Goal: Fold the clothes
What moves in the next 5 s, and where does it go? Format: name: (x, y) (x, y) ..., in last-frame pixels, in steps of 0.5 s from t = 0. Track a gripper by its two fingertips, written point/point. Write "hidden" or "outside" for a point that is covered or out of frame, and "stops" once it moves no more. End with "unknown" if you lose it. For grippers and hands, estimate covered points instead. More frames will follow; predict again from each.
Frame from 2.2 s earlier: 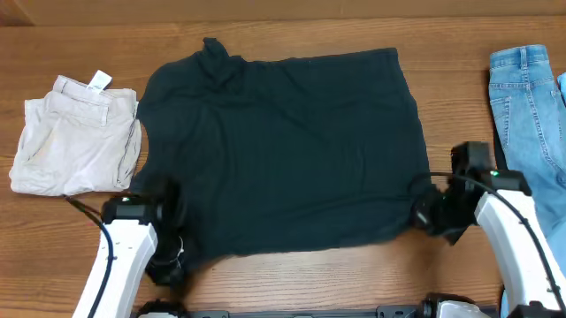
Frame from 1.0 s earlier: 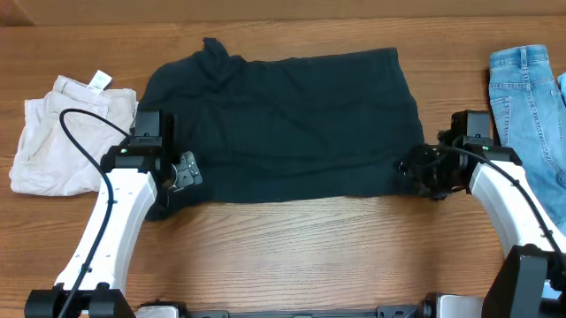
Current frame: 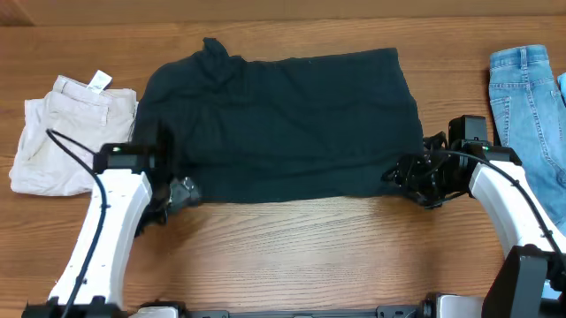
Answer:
robot's left gripper: (143, 229)/(182, 203) (149, 204)/(191, 194) (159, 214)/(160, 214) (127, 192)/(140, 188) (167, 195)/(195, 193) (161, 196)/(161, 196) (161, 189)/(179, 185) (166, 195)/(166, 195) (124, 155)/(160, 149) (116, 189)/(153, 178) (112, 194)/(148, 180)
robot's right gripper: (382, 182)/(400, 194) (381, 189)/(401, 202) (381, 191)/(401, 204) (381, 192)/(402, 205) (380, 194)/(403, 210) (380, 194)/(403, 212) (380, 194)/(403, 211) (380, 193)/(403, 211) (380, 192)/(403, 210) (390, 199)/(413, 216) (422, 197)/(423, 198)

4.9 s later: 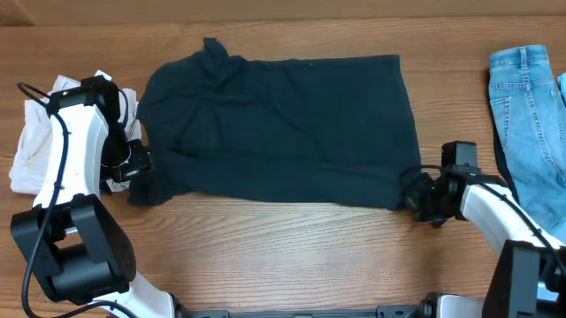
dark green T-shirt: (277, 129) (283, 132) (283, 132) (283, 133) (285, 133) stops
robot's left gripper: (112, 194)/(148, 180) (124, 203)/(158, 189) (140, 222)/(171, 206) (152, 213)/(153, 213) (117, 192)/(132, 184) (131, 197)/(132, 197) (152, 190)/(152, 190) (160, 173)/(162, 172) (144, 175)/(153, 170) (155, 186)/(166, 180) (123, 162)/(154, 147)
robot's right gripper: (407, 206)/(408, 206) (429, 190)/(429, 190) (428, 193)/(429, 193) (427, 195)/(427, 195) (434, 203)/(434, 203) (435, 204)/(436, 205) (435, 204)/(436, 205) (435, 205)/(436, 205) (435, 205)/(436, 205) (435, 204)/(436, 205) (424, 199)/(444, 215)

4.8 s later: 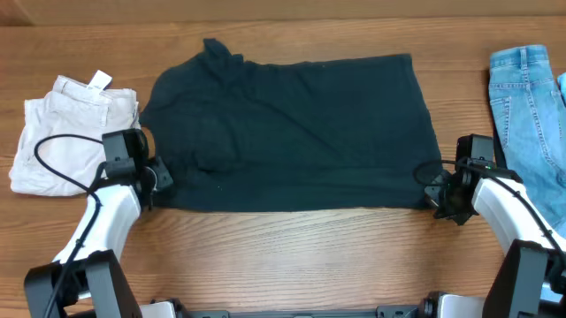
robot's left gripper: (142, 179)/(161, 170) (117, 142)/(151, 126) (139, 55)/(177, 43) (207, 55)/(234, 42) (206, 51)/(226, 42) (218, 41)/(218, 41) (214, 50)/(214, 50) (217, 97)/(217, 97) (237, 99)/(237, 99) (231, 100)/(231, 100) (217, 97)/(218, 97)
robot's right gripper: (432, 203)/(438, 208) (432, 160)/(453, 175) (420, 77)/(440, 88) (408, 88)/(426, 100) (408, 94)/(424, 105) (407, 101)/(421, 111) (422, 53)/(434, 58) (414, 56)/(424, 62) (408, 59)/(421, 67) (394, 63)/(407, 71) (414, 78)/(414, 78)

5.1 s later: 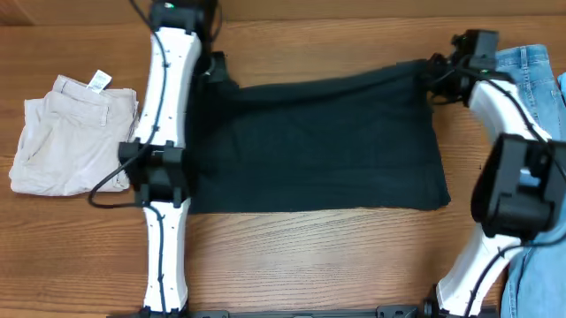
dark green T-shirt: (291, 143) (290, 154) (289, 164) stops
robot's left gripper: (207, 91)/(207, 91) (196, 108)/(196, 108) (183, 145)/(183, 145) (158, 140)/(191, 142) (110, 136)/(158, 132) stops
robot's right gripper: (422, 75)/(422, 75) (412, 111)/(413, 111) (427, 154)/(427, 154) (424, 157)/(446, 165) (427, 117)/(428, 118) (398, 156)/(398, 156) (412, 146)/(418, 149) (411, 178)/(411, 178) (414, 137)/(414, 137) (414, 196)/(415, 196) (421, 141)/(421, 141)

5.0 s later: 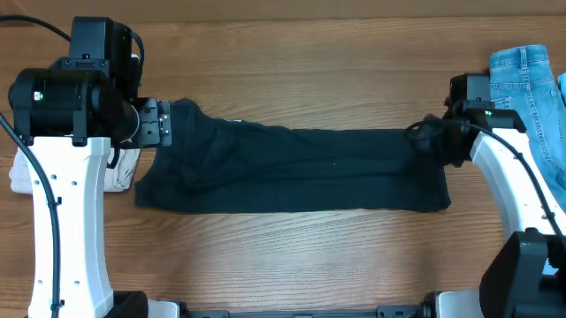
robot's left gripper: (108, 135)/(159, 130) (108, 135)/(159, 130) (106, 132)/(161, 127) (106, 134)/(161, 129) (106, 136)/(161, 131) (107, 137)/(163, 131) (117, 134)/(171, 128) (125, 134)/(178, 127) (137, 149)/(184, 144) (194, 186)/(194, 186) (179, 207)/(180, 207)
robot's right gripper: (421, 146)/(421, 146) (412, 196)/(412, 196) (419, 172)/(419, 172) (408, 187)/(408, 187) (406, 157)/(406, 157) (365, 199)/(365, 199) (364, 147)/(364, 147) (327, 188)/(327, 188) (372, 171)/(372, 171) (387, 168)/(387, 168) (427, 150)/(427, 150)

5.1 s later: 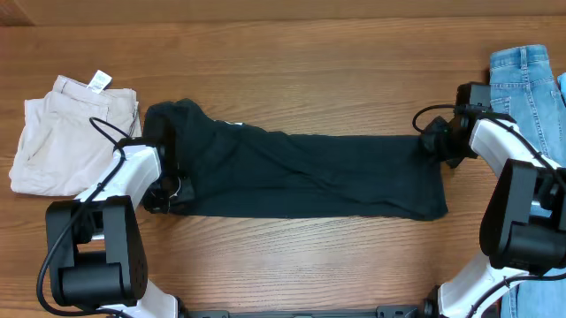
robot's left gripper: (176, 207)/(176, 207) (173, 175)/(183, 173) (182, 179)/(184, 179) (163, 179)/(183, 174) (135, 121)/(174, 110) (178, 154)/(202, 147) (156, 178)/(180, 168) (164, 165)/(188, 154) (182, 160)/(197, 156) (189, 173)/(189, 173) (177, 145)/(177, 145)
robot's right gripper: (425, 151)/(425, 151) (415, 162)/(415, 162) (435, 158)/(435, 158) (435, 127)/(438, 130) (418, 147)/(431, 158) (411, 148)/(424, 159) stops

